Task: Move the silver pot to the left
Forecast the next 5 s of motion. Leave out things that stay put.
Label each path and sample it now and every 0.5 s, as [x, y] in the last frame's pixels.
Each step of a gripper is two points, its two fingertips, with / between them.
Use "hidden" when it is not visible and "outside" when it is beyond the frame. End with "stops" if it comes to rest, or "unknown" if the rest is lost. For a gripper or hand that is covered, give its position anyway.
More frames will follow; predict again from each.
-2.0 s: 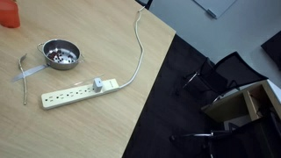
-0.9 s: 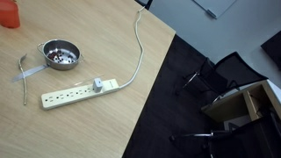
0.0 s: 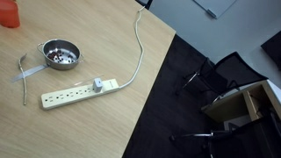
black robot gripper: outside outside outside [37, 47]/[9, 32] [46, 48]/[18, 32] [60, 51]/[35, 38] [73, 55]/[51, 44] [74, 58]/[54, 46] [74, 64]/[55, 50] [74, 72]/[58, 54] [74, 73]/[58, 54]

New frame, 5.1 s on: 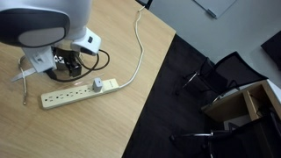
silver pot: [61, 54] [60, 54] [57, 52] [52, 47] [32, 35] [9, 21] [5, 25] [3, 29] [1, 34] stops
black robot gripper: [74, 73]/[58, 54] [69, 65]/[66, 61] [65, 62]/[64, 60] [62, 56]/[60, 55] [45, 46]/[44, 45] [25, 35]/[23, 33] [23, 36]/[21, 35] [22, 38]/[20, 37] [22, 40]/[17, 39] [31, 38]/[7, 36] [33, 33]/[6, 30]

